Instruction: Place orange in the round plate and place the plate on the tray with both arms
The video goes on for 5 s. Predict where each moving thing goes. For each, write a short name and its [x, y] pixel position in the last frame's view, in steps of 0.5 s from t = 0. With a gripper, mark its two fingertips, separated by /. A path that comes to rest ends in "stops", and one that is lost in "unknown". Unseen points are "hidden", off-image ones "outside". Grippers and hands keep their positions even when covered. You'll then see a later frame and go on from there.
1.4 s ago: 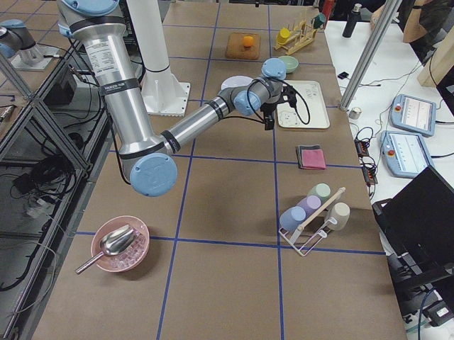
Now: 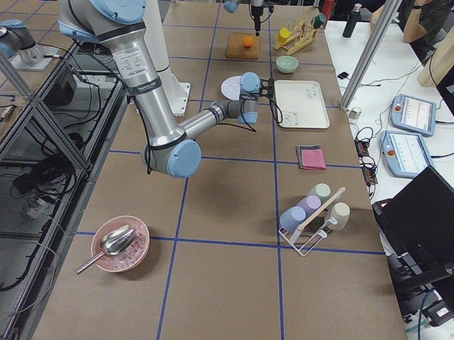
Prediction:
orange: [248, 41] [248, 41] [248, 41] [248, 41] [248, 41] [247, 45] [243, 60] [241, 72] [242, 77] [243, 83] [244, 83]
left gripper: [258, 108]/[258, 106] [256, 107]/[256, 104] [254, 106]/[254, 102] [251, 105]/[251, 100] [248, 103]/[248, 99] [245, 102]/[245, 97] [242, 101]/[242, 96] [239, 100]/[239, 95] [238, 99]/[238, 95] [237, 98]/[237, 94] [237, 95]/[237, 92]
right gripper: [258, 36]/[258, 33] [255, 39]/[255, 36] [253, 43]/[253, 38] [252, 45]/[252, 40] [252, 46]/[252, 40] [251, 50]/[251, 45] [248, 65]/[248, 59] [246, 73]/[246, 67] [248, 69]/[248, 65] [249, 66]/[249, 62] [250, 64]/[250, 60]

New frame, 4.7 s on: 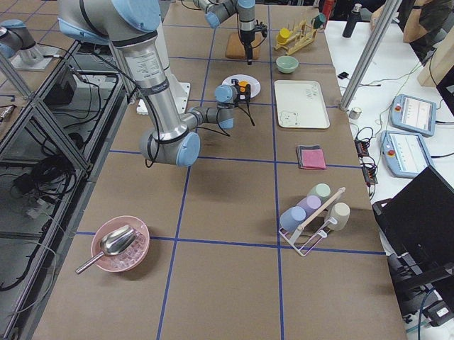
orange: [243, 86] [245, 82] [245, 79] [241, 77] [262, 77] [284, 78] [297, 82] [301, 90] [305, 98] stops
white round plate: [240, 87] [240, 84] [241, 82] [243, 81] [260, 80] [279, 79] [290, 82] [294, 90] [298, 98] stops
left gripper: [237, 97]/[237, 94] [237, 93]/[237, 90] [237, 90]/[237, 87] [238, 87]/[238, 84] [253, 86]/[253, 83] [269, 84]/[269, 82] [280, 87]/[279, 84] [283, 94]/[283, 91] [286, 100]/[286, 98] [284, 112]/[284, 109] [282, 124]/[282, 122]
right gripper: [250, 65]/[250, 61] [251, 63]/[251, 60] [252, 61]/[252, 57] [254, 55]/[254, 53] [257, 46]/[257, 43] [260, 36]/[260, 34] [262, 31]/[262, 29] [262, 30]/[262, 28] [262, 30]/[262, 28] [261, 28]/[261, 25] [260, 25]/[260, 23]

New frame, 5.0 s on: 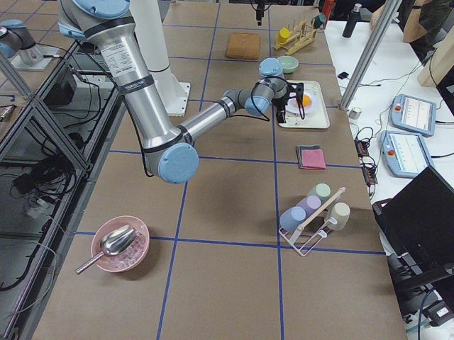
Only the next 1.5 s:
left gripper: [282, 123]/[282, 120] [281, 152]/[282, 149] [281, 181]/[282, 178] [272, 205]/[273, 202]

